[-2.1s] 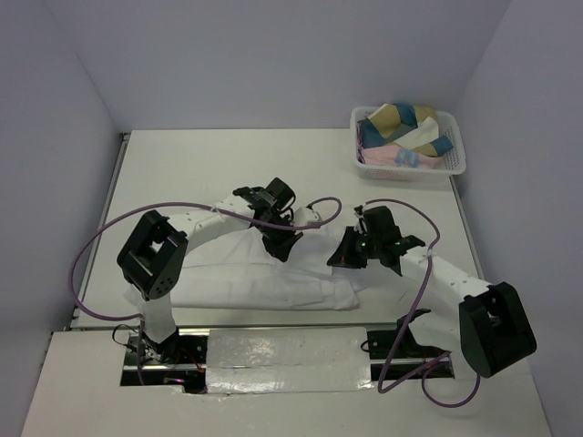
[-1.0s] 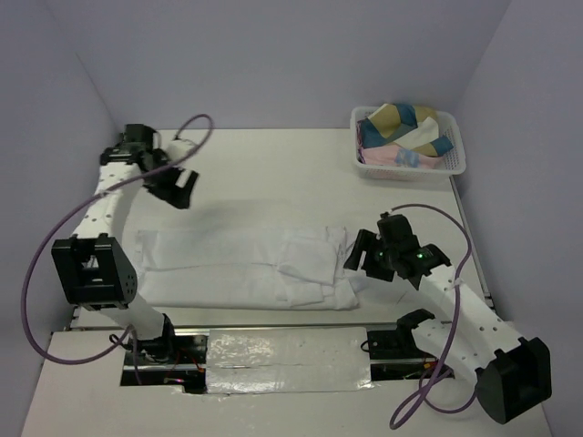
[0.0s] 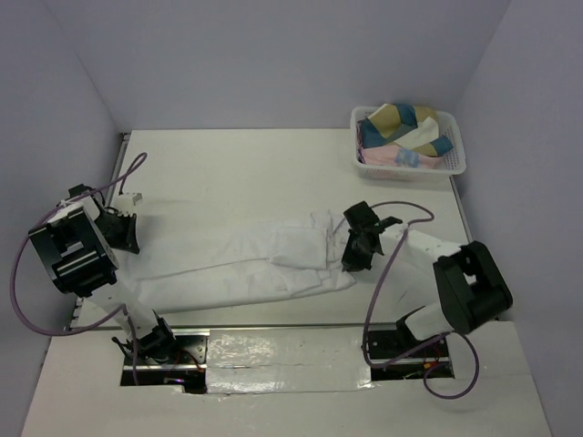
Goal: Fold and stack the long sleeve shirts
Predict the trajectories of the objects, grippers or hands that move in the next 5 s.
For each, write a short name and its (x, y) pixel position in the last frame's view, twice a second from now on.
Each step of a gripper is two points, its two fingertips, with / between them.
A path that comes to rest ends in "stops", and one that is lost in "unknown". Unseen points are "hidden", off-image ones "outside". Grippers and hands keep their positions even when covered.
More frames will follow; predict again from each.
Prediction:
white long sleeve shirt: (237, 262) (226, 239) (231, 233) (231, 233) (231, 233) (238, 226) (250, 222) (254, 222) (254, 222) (257, 222) (268, 223)
robot's left gripper: (138, 251)/(138, 251) (140, 259)/(140, 259) (148, 276)/(156, 280) (127, 254)/(147, 265) (156, 254)/(164, 259) (187, 258)/(192, 266) (215, 253)/(219, 271) (178, 175)/(185, 204) (203, 272)/(187, 295) (213, 289)/(209, 293) (246, 302)/(246, 302)
robot's right gripper: (345, 269)/(345, 269) (311, 197)/(311, 197) (308, 155)/(317, 159) (302, 157)/(320, 164) (295, 191)/(307, 200) (296, 171)/(296, 171) (295, 133)/(314, 148) (272, 185)/(298, 189) (281, 272)/(295, 276) (275, 273)/(278, 274) (293, 267)/(313, 272)

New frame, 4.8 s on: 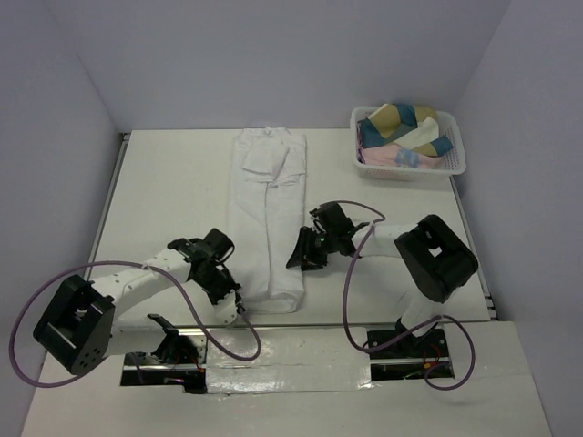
white long sleeve shirt: (266, 222) (271, 225) (271, 225) (271, 225) (271, 204) (271, 187) (271, 183) (270, 195) (271, 197) (272, 193) (272, 191)
robot's left gripper: (236, 295)/(236, 295) (253, 299)/(237, 313) (253, 302)/(238, 314) (252, 307)/(252, 307) (252, 233)/(252, 233) (249, 195)/(249, 195) (247, 188)/(247, 188) (244, 227)/(244, 227) (244, 245)/(244, 245) (249, 211)/(249, 211) (249, 203)/(249, 204)
robot's right gripper: (286, 266)/(295, 269) (301, 281)/(322, 286) (303, 293)/(320, 297) (312, 305)/(312, 305) (302, 240)/(302, 240) (298, 201)/(298, 201) (299, 194)/(299, 194) (307, 241)/(307, 241) (306, 252)/(306, 252) (299, 219)/(299, 219) (294, 200)/(301, 204)

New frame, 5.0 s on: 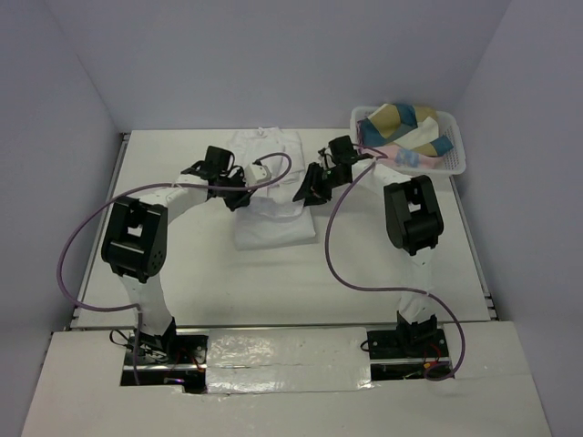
white long sleeve shirt: (272, 191) (272, 191) (272, 191) (272, 191) (272, 191) (272, 191) (272, 191) (272, 191) (270, 193) (273, 234) (269, 235)
robot's left gripper: (249, 203)/(249, 204) (238, 187)/(246, 198) (228, 172)/(236, 180) (253, 206)/(259, 211) (234, 200)/(245, 206) (231, 174)/(239, 188) (245, 238)/(241, 256) (243, 233)/(241, 248) (240, 245)/(240, 245) (226, 278)/(226, 278) (230, 231)/(230, 231)
robot's right gripper: (294, 200)/(301, 204) (299, 182)/(310, 189) (304, 194)/(305, 194) (293, 200)/(293, 200) (296, 200)/(296, 200) (302, 176)/(316, 179) (307, 236)/(323, 243) (301, 235)/(313, 242) (305, 243)/(305, 243) (302, 291)/(302, 291) (302, 249)/(302, 249)

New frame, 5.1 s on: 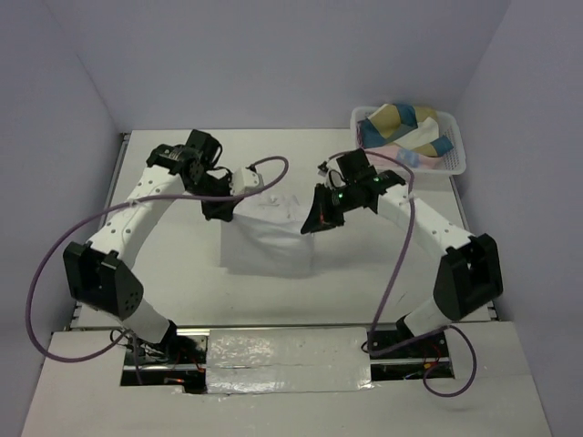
white long sleeve shirt: (269, 234) (271, 223) (272, 218) (272, 217) (272, 217) (273, 214) (279, 209) (281, 208) stops
robot's left gripper: (231, 219)/(231, 219) (239, 194)/(239, 194) (244, 173)/(251, 180) (234, 145)/(251, 154) (238, 182)/(251, 188) (251, 183)/(252, 183) (263, 169)/(263, 169) (267, 171)/(270, 173) (246, 146)/(266, 153) (296, 162)/(310, 176) (286, 186)/(301, 203)
robot's right gripper: (302, 232)/(302, 232) (303, 206)/(303, 206) (305, 191)/(312, 198) (308, 161)/(325, 166) (303, 191)/(318, 196) (305, 198)/(307, 199) (313, 197)/(313, 197) (321, 196)/(324, 197) (324, 183)/(341, 187) (341, 185)/(363, 192) (352, 204)/(374, 212)

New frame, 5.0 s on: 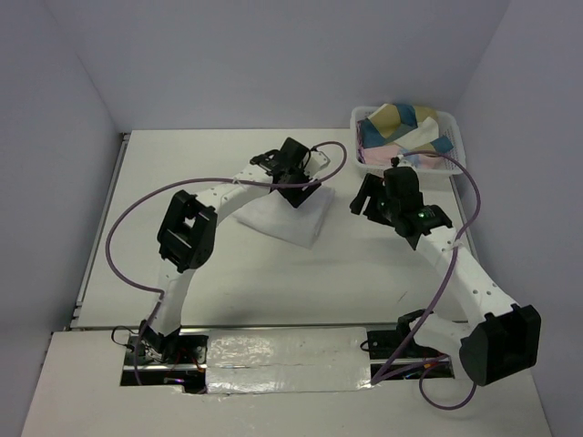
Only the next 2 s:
white long sleeve shirt: (284, 206) (281, 195) (266, 166) (264, 160) (264, 160)
robot's left gripper: (286, 186)/(301, 203) (278, 181)/(295, 194) (256, 145)/(276, 155) (263, 128)/(282, 142) (240, 105)/(263, 125)
robot's right gripper: (352, 205)/(374, 212) (354, 201)/(376, 209) (360, 190)/(383, 197) (360, 189)/(385, 195) (356, 219)/(380, 226)

